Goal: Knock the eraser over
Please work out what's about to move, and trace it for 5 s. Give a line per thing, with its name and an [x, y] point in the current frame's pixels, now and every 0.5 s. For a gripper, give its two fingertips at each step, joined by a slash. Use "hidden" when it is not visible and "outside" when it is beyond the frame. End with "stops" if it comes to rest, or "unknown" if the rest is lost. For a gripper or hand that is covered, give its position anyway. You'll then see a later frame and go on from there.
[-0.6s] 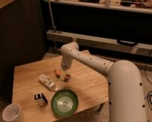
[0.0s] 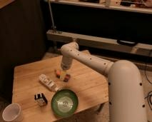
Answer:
black and white eraser: [41, 100] [41, 100] [41, 100] [41, 100] [41, 100] [41, 100] [41, 100] [41, 100] [39, 100] [37, 100] [32, 103]
robot's right gripper: [65, 69]/[62, 80] [65, 69]/[62, 80] [65, 69]/[62, 80] [64, 68]/[62, 80] [60, 77]/[61, 85] [57, 90]/[58, 94] [53, 91]/[54, 95] [43, 98]/[45, 102] [42, 98]/[44, 101] [40, 96]/[41, 100] [40, 93]/[41, 97]

